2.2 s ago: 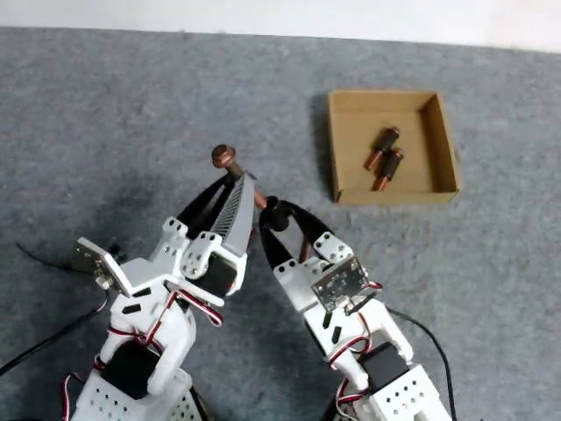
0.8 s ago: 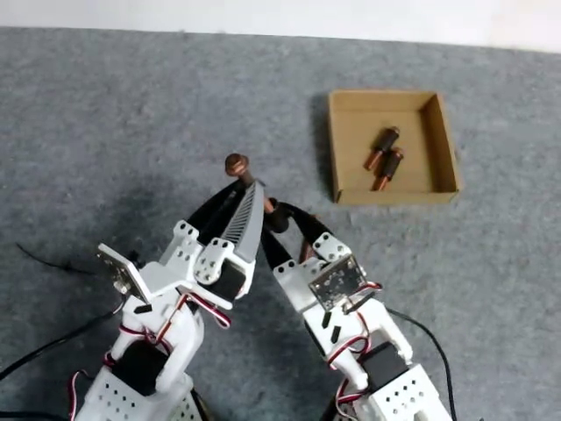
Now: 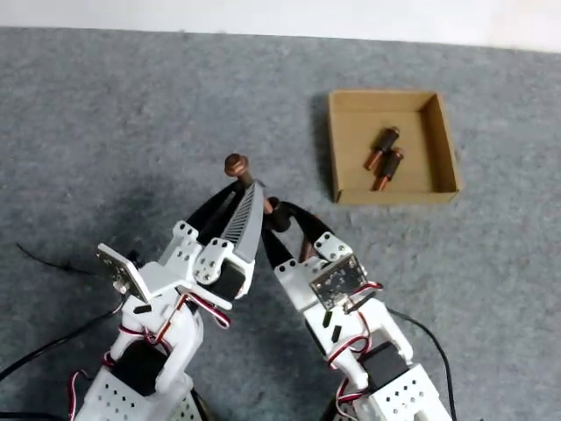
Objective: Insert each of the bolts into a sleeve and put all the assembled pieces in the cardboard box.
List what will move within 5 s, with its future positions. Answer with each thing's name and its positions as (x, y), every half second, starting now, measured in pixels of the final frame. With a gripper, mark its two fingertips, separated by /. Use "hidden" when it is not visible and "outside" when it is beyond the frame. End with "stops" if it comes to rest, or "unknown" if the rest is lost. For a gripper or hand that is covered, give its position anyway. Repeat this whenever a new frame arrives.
copper bolt: (252, 187) (255, 188) (255, 188) (262, 198) (273, 213) (279, 219) (279, 219) (293, 212) (329, 192) (365, 173) (374, 159)
black sleeve: (278, 215) (273, 218) (273, 218) (276, 218) (278, 218) (278, 218) (278, 218) (293, 210) (329, 190) (366, 171) (376, 156)
left gripper: (242, 182)/(257, 182) (244, 184)/(260, 184) (245, 184)/(260, 184) (252, 194)/(267, 194) (257, 198)/(288, 208) (224, 185)/(282, 201) (166, 165)/(202, 162) (157, 167)/(164, 168) (170, 176)/(175, 177) (182, 184)/(186, 186) (186, 186)/(190, 188)
right gripper: (266, 218)/(285, 203) (262, 221)/(280, 206) (261, 222)/(280, 207) (264, 220)/(282, 206) (265, 219)/(284, 205) (265, 218)/(284, 204) (265, 218)/(284, 204) (280, 210)/(299, 199) (317, 191)/(337, 185) (355, 171)/(375, 172) (364, 157)/(385, 159)

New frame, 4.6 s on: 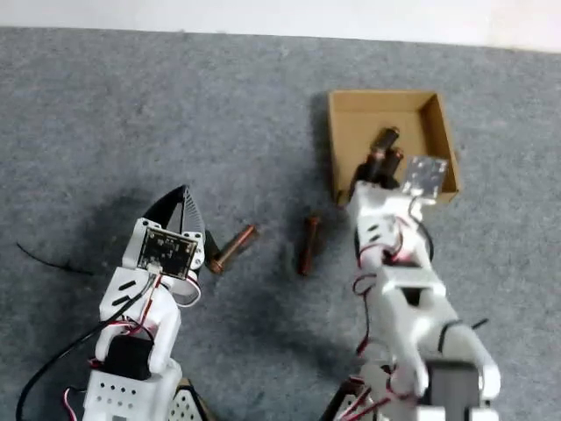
copper bolt: (373, 169) (375, 157) (377, 144) (380, 132) (378, 137) (376, 142) stops
black sleeve: (373, 167) (376, 153) (379, 140) (381, 126) (379, 131) (377, 135) stops
left gripper: (184, 186)/(188, 188) (186, 186)/(190, 188) (189, 187)/(193, 188) (191, 187)/(195, 189) (191, 187)/(195, 189) (191, 187)/(195, 189) (189, 186)/(193, 188) (185, 185)/(189, 187) (173, 182)/(178, 184) (149, 181)/(154, 182) (137, 181)/(142, 182)
right gripper: (362, 167)/(383, 169) (365, 154)/(386, 157) (367, 142)/(389, 144) (370, 129)/(392, 132) (334, 154)/(353, 155) (298, 180)/(314, 177) (266, 206)/(281, 200) (243, 229)/(257, 218) (216, 233)/(233, 219) (194, 239)/(217, 223) (190, 243)/(215, 229)

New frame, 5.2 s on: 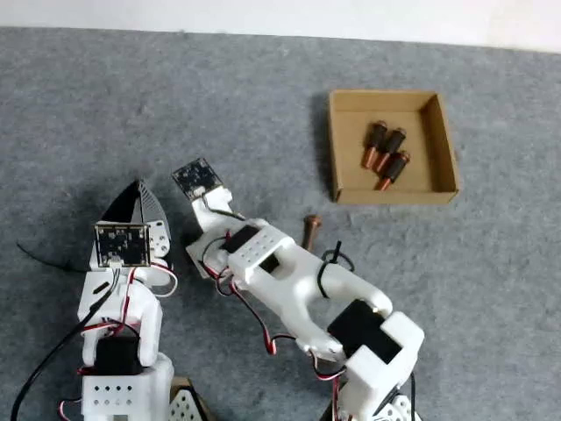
black sleeve: hidden hidden hidden hidden hidden hidden hidden hidden (304, 195) (325, 211) (346, 214)
left gripper: (137, 181)/(142, 182) (137, 181)/(142, 182) (137, 181)/(142, 182) (137, 181)/(142, 182) (137, 181)/(142, 182) (137, 181)/(142, 182) (137, 178)/(142, 179) (142, 176)/(149, 177) (155, 177)/(163, 177) (176, 180)/(185, 180) (191, 192)/(200, 193)
right gripper: (190, 244)/(216, 231) (193, 246)/(216, 235) (194, 246)/(216, 237) (195, 245)/(216, 236) (196, 244)/(215, 235) (197, 243)/(215, 234) (230, 217)/(248, 208) (264, 202)/(282, 195) (294, 200)/(314, 195) (314, 214)/(335, 209) (335, 214)/(356, 212)

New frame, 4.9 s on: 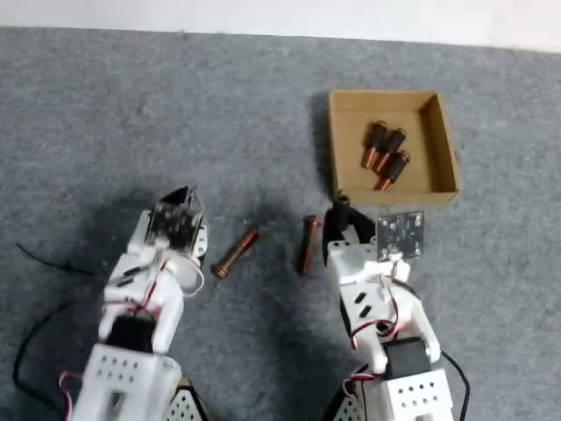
copper bolt: (309, 245) (309, 245) (309, 245) (309, 245) (309, 245) (309, 245) (309, 245) hidden (266, 204) (255, 204) (251, 198)
black sleeve: (341, 213) (366, 217) (371, 215) (374, 216) (374, 216) (374, 216) (374, 216) (374, 216) (374, 216) (367, 216) (332, 213)
left gripper: (187, 188)/(195, 188) (209, 210)/(221, 214) (245, 219)/(266, 227) (279, 228)/(299, 239) (295, 239)/(317, 247) (298, 241)/(317, 247) (300, 239)/(315, 243) (284, 220)/(298, 225) (264, 201)/(279, 206) (251, 195)/(266, 201) (244, 190)/(262, 193)
right gripper: (330, 213)/(351, 210) (354, 217)/(376, 217) (359, 214)/(381, 214) (363, 214)/(385, 216) (363, 214)/(385, 216) (363, 214)/(385, 216) (363, 214)/(385, 216) (363, 214)/(385, 216) (363, 214)/(385, 216) (355, 215)/(377, 215) (320, 214)/(341, 209)

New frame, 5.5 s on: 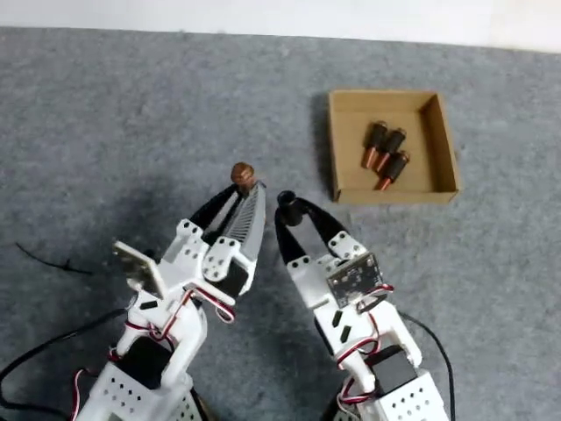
copper bolt: (249, 192) (232, 177) (243, 183) (253, 189) (260, 192) (261, 193) (262, 194) (263, 194) (262, 193) (258, 192) (256, 193)
black sleeve: (290, 209) (288, 212) (285, 216) (281, 220) (278, 223) (275, 225) (274, 225) (279, 222) (279, 222) (274, 226) (273, 227)
left gripper: (238, 185)/(260, 183) (216, 172)/(238, 167) (226, 176)/(249, 172) (235, 181)/(259, 177) (242, 183)/(265, 180) (243, 184)/(266, 181) (244, 185)/(267, 183) (246, 186)/(270, 184) (245, 185)/(268, 183) (241, 184)/(264, 182) (240, 185)/(263, 183)
right gripper: (279, 212)/(299, 201) (277, 216)/(297, 204) (273, 220)/(293, 207) (269, 224)/(288, 210) (266, 227)/(285, 213) (263, 230)/(282, 214) (262, 230)/(281, 215) (266, 226)/(285, 212) (266, 226)/(285, 212) (262, 230)/(281, 215) (261, 231)/(279, 216)

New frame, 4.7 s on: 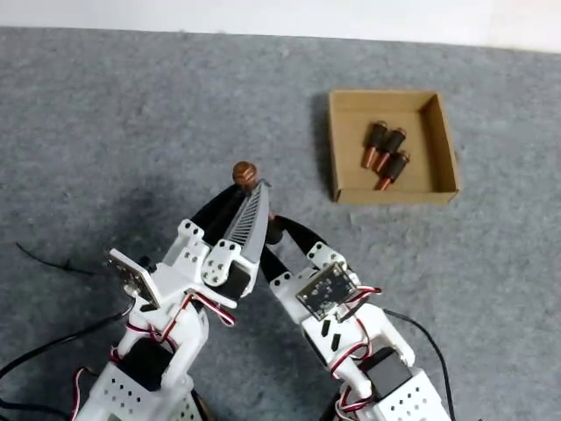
copper bolt: (257, 192) (256, 193) (256, 193) (256, 193) (257, 194) (241, 188) (234, 185) (244, 193) (245, 191) stops
black sleeve: (271, 228) (274, 226) (274, 226) (277, 223) (281, 218) (270, 222) (263, 229) (271, 225) (275, 223) (271, 225) (270, 226)
left gripper: (240, 184)/(264, 182) (239, 186)/(263, 183) (239, 186)/(263, 183) (239, 186)/(263, 183) (241, 185)/(263, 183) (227, 179)/(247, 175) (220, 175)/(239, 172) (231, 182)/(250, 179) (233, 180)/(251, 176) stops
right gripper: (259, 232)/(278, 218) (262, 231)/(280, 216) (262, 231)/(280, 216) (266, 228)/(284, 214) (269, 223)/(288, 208) (259, 227)/(278, 213) (251, 233)/(271, 218) (259, 230)/(279, 215) (263, 227)/(283, 213) (260, 229)/(279, 215) (258, 231)/(277, 216)

